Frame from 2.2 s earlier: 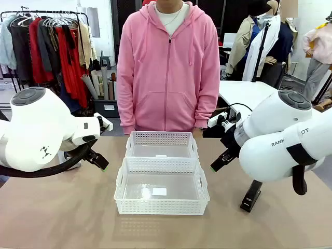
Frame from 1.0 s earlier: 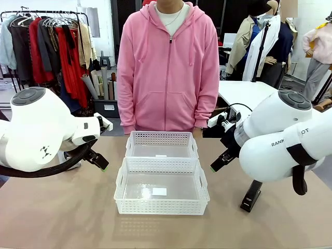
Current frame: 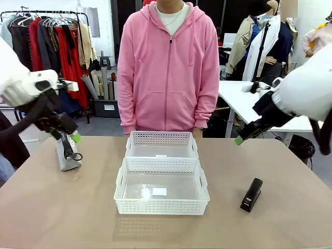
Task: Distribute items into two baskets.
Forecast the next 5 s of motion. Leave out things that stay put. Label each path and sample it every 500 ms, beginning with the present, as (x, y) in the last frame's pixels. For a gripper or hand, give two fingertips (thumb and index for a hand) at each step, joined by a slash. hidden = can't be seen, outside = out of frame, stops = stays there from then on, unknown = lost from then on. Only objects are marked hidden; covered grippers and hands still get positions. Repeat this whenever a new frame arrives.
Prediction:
hand on the left: outside outside (139, 139)/(135, 145) (136, 113)/(129, 118) (107, 101)/(92, 106) (99, 121)/(77, 126) (97, 125)/(75, 130) (98, 125)/(76, 131) (100, 125)/(78, 130) (103, 124)/(81, 129) (104, 123)/(82, 128)
hand on the right: (193, 141)/(196, 147) (193, 141)/(196, 147) (193, 141)/(196, 147) (198, 141)/(201, 147) (202, 141)/(205, 147) (199, 140)/(201, 146) (193, 139)/(196, 145) (193, 140)/(196, 146) (194, 140)/(197, 146) (198, 140)/(201, 146) (201, 141)/(204, 147)
robot's left gripper: (78, 140)/(61, 137) (39, 126)/(22, 127) (6, 124)/outside (4, 124)/outside (2, 125)/outside (2, 126)/outside (2, 126)/outside (2, 126)/outside (10, 124)/outside (46, 110)/(23, 115) (59, 104)/(34, 111)
robot's right gripper: (253, 136)/(238, 142) (272, 133)/(258, 135) (289, 133)/(280, 132) (307, 137)/(302, 134) (310, 136)/(305, 131) stops

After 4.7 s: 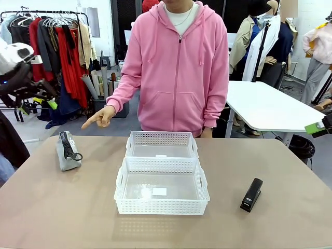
hand on the left: (104, 123)/(82, 128) (104, 123)/(82, 127) (104, 123)/(82, 127) (104, 122)/(82, 126) (104, 122)/(81, 127) (104, 123)/(81, 127) (105, 123)/(82, 127) (122, 126)/(115, 129) (136, 139)/(133, 144) outside outside
robot's left gripper: (54, 108)/(30, 113) (61, 102)/(37, 109) (66, 104)/(42, 111) (65, 104)/(42, 111) (68, 111)/(45, 118) (69, 125)/(47, 131) (72, 135)/(50, 141) (72, 143)/(51, 148) (74, 145)/(54, 149) (71, 148)/(62, 151) (68, 149)/(66, 150)

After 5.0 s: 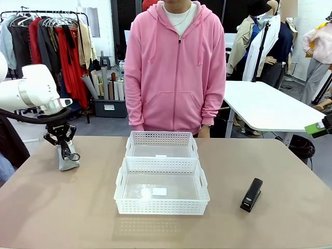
gray CAMPUS pencil case: (67, 153) (67, 153) (67, 153) (61, 145) (53, 135) (48, 129) stops
hand on the left: outside outside outside outside outside outside outside (168, 109)/(171, 114) (169, 115)/(168, 121) (170, 123)/(164, 132) (168, 123)/(163, 131)
hand on the right: (199, 139)/(201, 145) (199, 139)/(201, 145) (198, 139)/(200, 145) (197, 139)/(200, 146) (197, 140)/(199, 146) (196, 140)/(199, 146) (196, 140)/(199, 146) (196, 140)/(198, 146) (194, 139)/(197, 146) stops
robot's left gripper: (68, 149)/(66, 150) (68, 149)/(67, 150) (68, 149)/(67, 150) (68, 143)/(67, 143) (59, 132)/(58, 132) (55, 129)/(54, 128) stops

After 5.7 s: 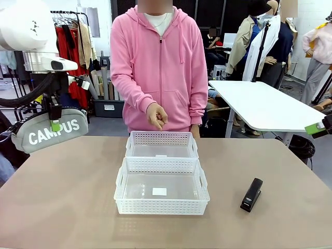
gray CAMPUS pencil case: (50, 130) (54, 139) (63, 154) (74, 163) (86, 167) (99, 171) (74, 168) (38, 162) stops
hand on the left: (166, 122)/(161, 130) (167, 124)/(162, 132) (168, 125)/(161, 133) (167, 116)/(159, 115) (166, 100)/(157, 86) (165, 84)/(155, 57) (161, 75)/(147, 44) (154, 79)/(139, 50) (153, 78)/(137, 50) (157, 75)/(143, 49) (161, 82)/(149, 67)
robot's left gripper: (57, 130)/(56, 130) (60, 135)/(60, 135) (69, 154)/(69, 154) (75, 164)/(75, 163) (89, 165)/(90, 164) (103, 173)/(104, 172) (100, 172)/(101, 171) (41, 162)/(42, 160) (47, 162)/(48, 161) stops

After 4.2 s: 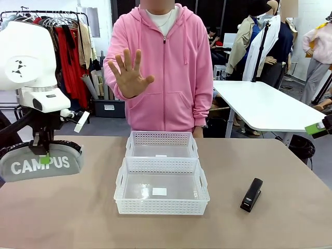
gray CAMPUS pencil case: (40, 161) (40, 161) (40, 161) (40, 161) (52, 155) (78, 144) (107, 136) (130, 136) (143, 132) (151, 135) (157, 139)
hand on the left: (154, 78)/(139, 50) (158, 73)/(146, 48) (162, 89)/(151, 80) (166, 105)/(156, 112) (167, 111)/(157, 125) (166, 110)/(156, 125) (168, 111)/(158, 125) (171, 112)/(160, 126) (172, 110)/(161, 124) outside outside
hand on the right: (193, 141)/(196, 147) (197, 142)/(200, 147) (195, 140)/(198, 146) (194, 139)/(196, 145) (192, 139)/(195, 145) (192, 139)/(195, 145) (193, 139)/(196, 146) (197, 141)/(200, 147) stops
robot's left gripper: (47, 162)/(47, 161) (47, 162)/(47, 161) (47, 162)/(47, 161) (47, 162)/(47, 161) (51, 160)/(52, 159) (82, 143)/(82, 142) (109, 136)/(109, 135) (132, 136)/(132, 136) (145, 132)/(145, 132) (154, 135)/(154, 134) (159, 139)/(159, 138)

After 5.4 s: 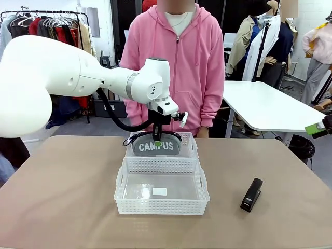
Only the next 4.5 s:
robot's left gripper: (158, 144)/(158, 143) (158, 146)/(158, 145) (157, 147)/(158, 146) (159, 145)/(160, 139) (157, 137)/(158, 127) (156, 138)/(157, 128) (156, 138)/(157, 128) (156, 138)/(157, 128) (146, 119)/(143, 110) (119, 111)/(112, 105)

